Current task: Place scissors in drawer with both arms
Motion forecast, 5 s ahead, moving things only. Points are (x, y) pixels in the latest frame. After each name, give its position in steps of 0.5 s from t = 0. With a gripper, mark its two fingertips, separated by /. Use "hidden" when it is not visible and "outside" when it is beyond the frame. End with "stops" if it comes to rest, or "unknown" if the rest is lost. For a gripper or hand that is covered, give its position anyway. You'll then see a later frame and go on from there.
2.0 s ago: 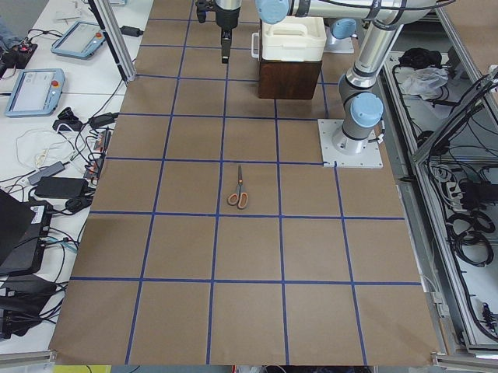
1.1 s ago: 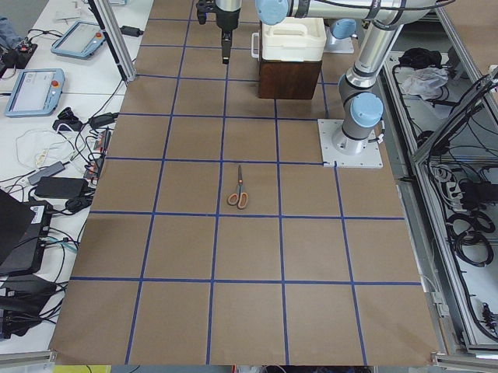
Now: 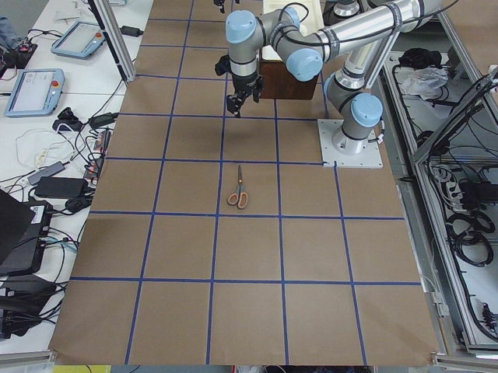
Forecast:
orange-handled scissors: (239, 191) (239, 191) (239, 191) (239, 191) (239, 191) (239, 191) (239, 191) (241, 191) (242, 191) (235, 187) (227, 182)
robot's left gripper: (239, 118)/(256, 104) (241, 154)/(263, 145) (234, 171)/(257, 168) (230, 181)/(252, 180) (232, 185)/(254, 185) (235, 187)/(256, 187) (235, 188)/(256, 188) (236, 189)/(253, 189) (238, 189)/(250, 189) (239, 189)/(247, 189) (230, 188)/(239, 188)
robot's right gripper: (224, 14)/(237, 6) (224, 29)/(240, 21) (226, 45)/(243, 37) (229, 50)/(246, 42) (234, 51)/(250, 43) (235, 53)/(251, 44) (239, 54)/(255, 45) (239, 55)/(255, 47) stops

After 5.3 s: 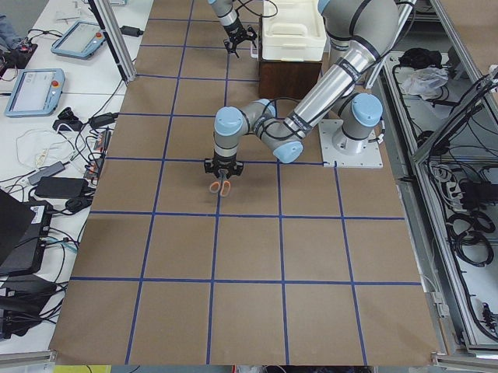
orange-handled scissors: (222, 179) (203, 133) (207, 102) (214, 73) (219, 61) (223, 59) (225, 59) stops
wooden drawer with white handle: (278, 51) (277, 51) (271, 51) (265, 51) (260, 51) (255, 51) (251, 51) (247, 51) (245, 51) stops
robot's left gripper: (218, 177)/(227, 178) (198, 135)/(207, 135) (198, 89)/(208, 88) (208, 69)/(216, 67) (213, 65)/(221, 63) (217, 65)/(226, 63) (219, 64)/(227, 62) stops
robot's right gripper: (239, 58)/(255, 49) (233, 58)/(249, 50) (228, 57)/(245, 50) (224, 57)/(240, 50) (220, 57)/(236, 50) (216, 57)/(232, 50) (211, 54)/(227, 47) (208, 55)/(224, 49) (204, 55)/(220, 49) stops

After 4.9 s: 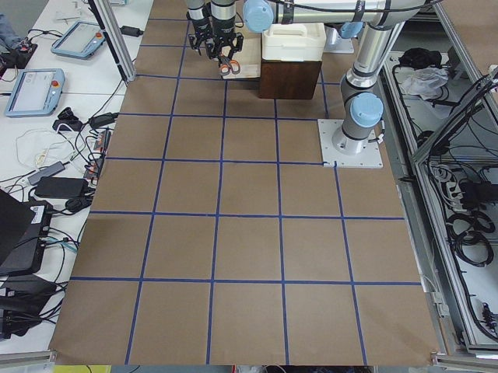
orange-handled scissors: (226, 60) (232, 51) (238, 45) (240, 42) (240, 41) (242, 42) (244, 45) (245, 52) stops
robot's left gripper: (221, 65)/(229, 63) (226, 57)/(234, 55) (235, 49)/(243, 47) (238, 45)/(246, 43) (238, 43)/(245, 42) (241, 45)/(248, 44) (243, 46)/(250, 45) (241, 47)/(253, 44) (237, 43)/(255, 40) (226, 37)/(244, 31) (219, 39)/(232, 28)
robot's right gripper: (202, 56)/(218, 49) (202, 49)/(219, 43) (202, 28)/(217, 21) (209, 0)/outside outside outside stops

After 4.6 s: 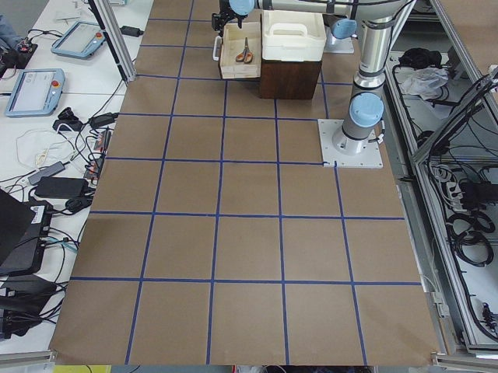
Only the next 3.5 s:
robot's left gripper: (222, 37)/(239, 29) (220, 42)/(231, 31) (224, 53)/(226, 39) (231, 54)/(231, 39) (235, 58)/(235, 42) (232, 51)/(231, 35) (225, 55)/(227, 39) (225, 56)/(227, 40)

